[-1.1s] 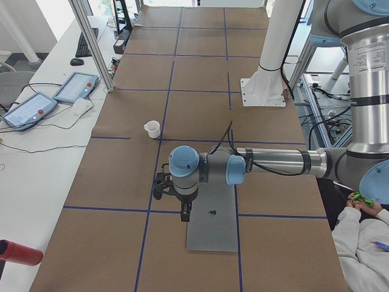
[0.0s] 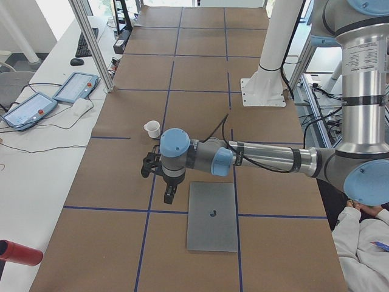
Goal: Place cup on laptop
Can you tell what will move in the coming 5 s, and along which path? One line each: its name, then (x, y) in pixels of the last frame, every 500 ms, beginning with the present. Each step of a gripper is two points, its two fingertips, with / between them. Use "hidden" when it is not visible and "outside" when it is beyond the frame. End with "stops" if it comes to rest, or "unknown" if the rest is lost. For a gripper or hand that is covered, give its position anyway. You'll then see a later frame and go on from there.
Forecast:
white cup: (153, 129) (153, 129) (153, 129) (153, 129) (152, 129) (151, 128) (150, 126) (153, 130) (176, 156) (201, 186) (211, 205)
black robot gripper: (168, 203)/(170, 196) (149, 166)/(151, 160) (138, 140)/(139, 135) (139, 136)/(140, 131) (140, 132)/(142, 128) (140, 130)/(141, 127) (140, 129)/(141, 126) (142, 133)/(142, 130) (163, 159)/(164, 156) (187, 191)/(188, 189) (197, 214)/(198, 211)

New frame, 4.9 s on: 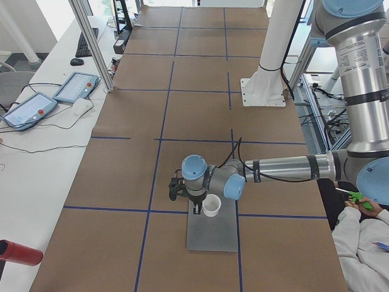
black robot gripper: (197, 214)/(198, 210) (199, 216)/(199, 212) (201, 218)/(201, 214) (198, 219)/(199, 214) (195, 220)/(196, 214) (191, 221)/(193, 213) stops

